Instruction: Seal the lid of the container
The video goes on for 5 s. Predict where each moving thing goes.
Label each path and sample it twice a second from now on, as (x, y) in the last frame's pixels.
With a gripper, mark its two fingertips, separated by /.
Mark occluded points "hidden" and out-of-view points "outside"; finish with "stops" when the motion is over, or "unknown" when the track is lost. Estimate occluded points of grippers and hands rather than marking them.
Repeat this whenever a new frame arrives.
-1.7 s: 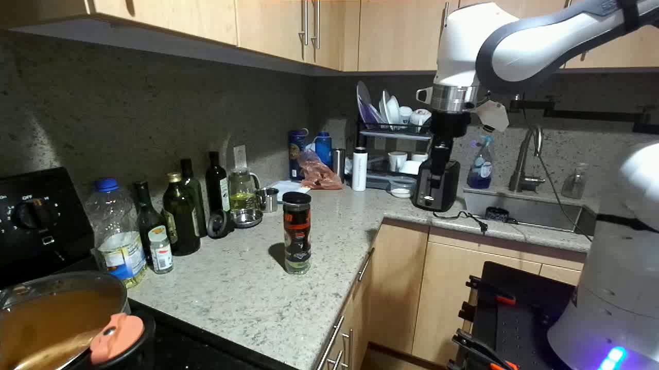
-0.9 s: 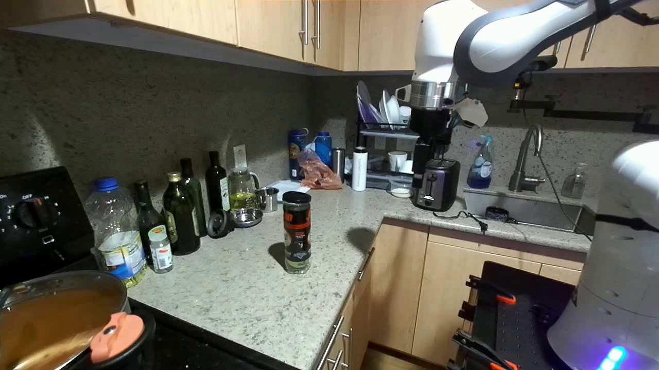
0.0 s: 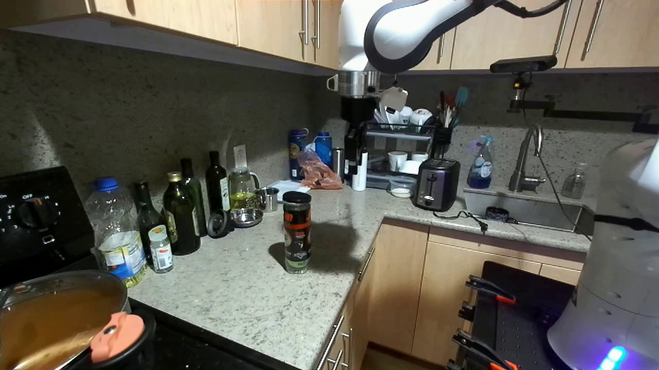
gripper: (357, 164)/(352, 173) (339, 170)/(339, 170) (325, 177)/(325, 177) (313, 181)/(313, 181) (303, 190)/(303, 190) (294, 194)/(294, 194) (291, 197)/(291, 197) (290, 198)/(289, 198) (290, 197)/(290, 197) (294, 199)/(294, 199) (296, 198)/(296, 198)

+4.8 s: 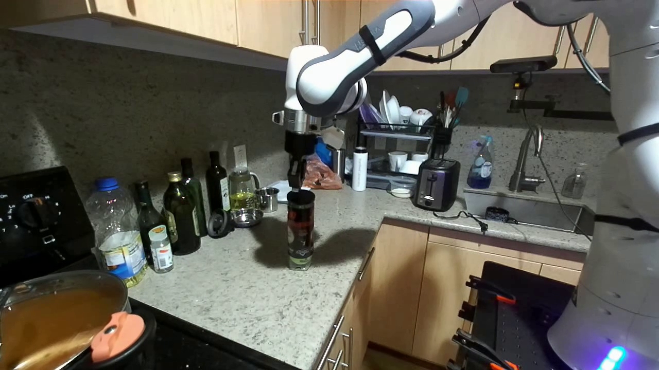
gripper: (295, 198)/(295, 199) (296, 198)/(296, 198) (296, 198)/(296, 198) (298, 196)/(298, 196) (298, 194)/(298, 194) (295, 187)/(295, 187) (295, 184)/(295, 184) (297, 190)/(297, 190) stops

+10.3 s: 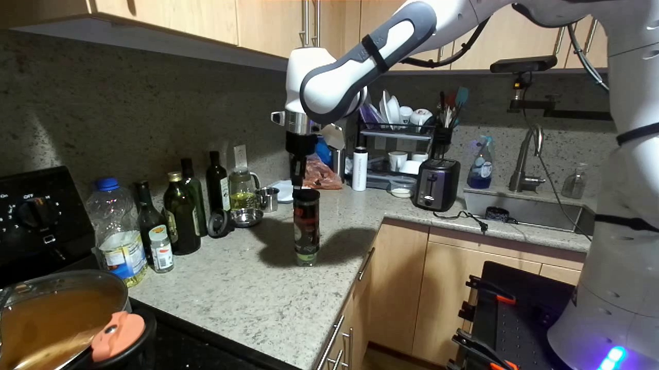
gripper: (296, 195)/(296, 195) (301, 193)/(301, 193) (307, 190)/(307, 191) (320, 187)/(320, 189) (321, 171)/(319, 181) (319, 163)/(316, 174) (316, 170)/(315, 174) (309, 171)/(309, 171) (304, 177)/(304, 177) stops

